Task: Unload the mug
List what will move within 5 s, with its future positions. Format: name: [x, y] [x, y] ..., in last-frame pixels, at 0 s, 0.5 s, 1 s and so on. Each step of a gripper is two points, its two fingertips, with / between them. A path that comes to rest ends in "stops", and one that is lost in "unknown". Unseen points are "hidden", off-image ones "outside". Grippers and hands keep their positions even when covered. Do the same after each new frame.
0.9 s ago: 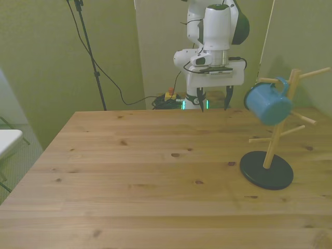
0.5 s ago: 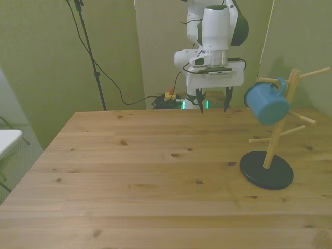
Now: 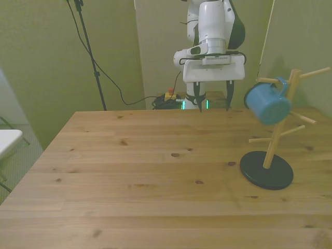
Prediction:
blue mug: [268, 102] [268, 102] [269, 103] [269, 103] [270, 103] [271, 101] [266, 99] [256, 95] [239, 88] [223, 89] [219, 110]
gripper: [202, 110]/[226, 109] [211, 101]/[238, 101] [226, 103]/[255, 105] [235, 103]/[264, 104] [242, 106]/[263, 107] [249, 108]/[257, 108] [251, 103]/[251, 103] [239, 97]/[239, 97] [223, 91]/[223, 91] [207, 93]/[207, 93] [207, 110]/[207, 110]

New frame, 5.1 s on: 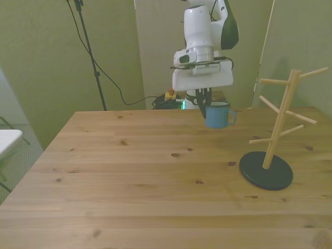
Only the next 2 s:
blue mug: [218, 115] [210, 130] [207, 134] [207, 135] [208, 136]
gripper: [206, 116]/[206, 116] [198, 129]/[198, 129] [195, 134]/[195, 134] [195, 137]/[195, 137] [195, 137]/[196, 137]

